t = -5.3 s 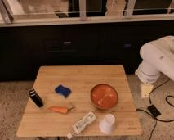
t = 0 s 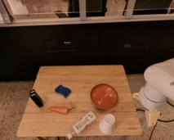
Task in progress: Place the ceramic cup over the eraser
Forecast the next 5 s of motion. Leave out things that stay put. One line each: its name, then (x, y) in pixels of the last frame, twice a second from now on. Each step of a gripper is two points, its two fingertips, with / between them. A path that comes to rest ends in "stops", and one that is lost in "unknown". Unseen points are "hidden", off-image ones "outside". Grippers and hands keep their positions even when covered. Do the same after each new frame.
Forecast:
robot's right gripper: (149, 127)/(133, 101) (149, 131)/(132, 105) (150, 135)/(131, 109) outside/(131, 113) outside/(125, 114) outside/(118, 115) outside/(114, 115) outside/(111, 115) outside/(110, 115) (125, 138)/(109, 115) (124, 138)/(108, 114)

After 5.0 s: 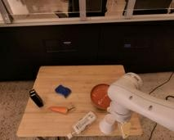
robot's right gripper: (124, 138)/(108, 114) (122, 137)/(108, 114) (121, 136)/(107, 114) (120, 136)/(106, 114) (118, 135)/(105, 114) (118, 135)/(104, 114) (117, 134)/(104, 113) (115, 134)/(103, 113) (114, 133)/(102, 112) (114, 133)/(101, 112) (113, 132)/(100, 112)

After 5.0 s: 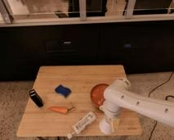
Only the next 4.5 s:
robot's right gripper: (113, 132)/(100, 112) (112, 132)/(100, 112) (111, 131)/(99, 111) (111, 131)/(99, 111) (111, 131)/(98, 111) (110, 131)/(98, 111) (110, 130)/(97, 110) (110, 130)/(97, 110) (109, 130)/(97, 110) (111, 131)/(99, 111)

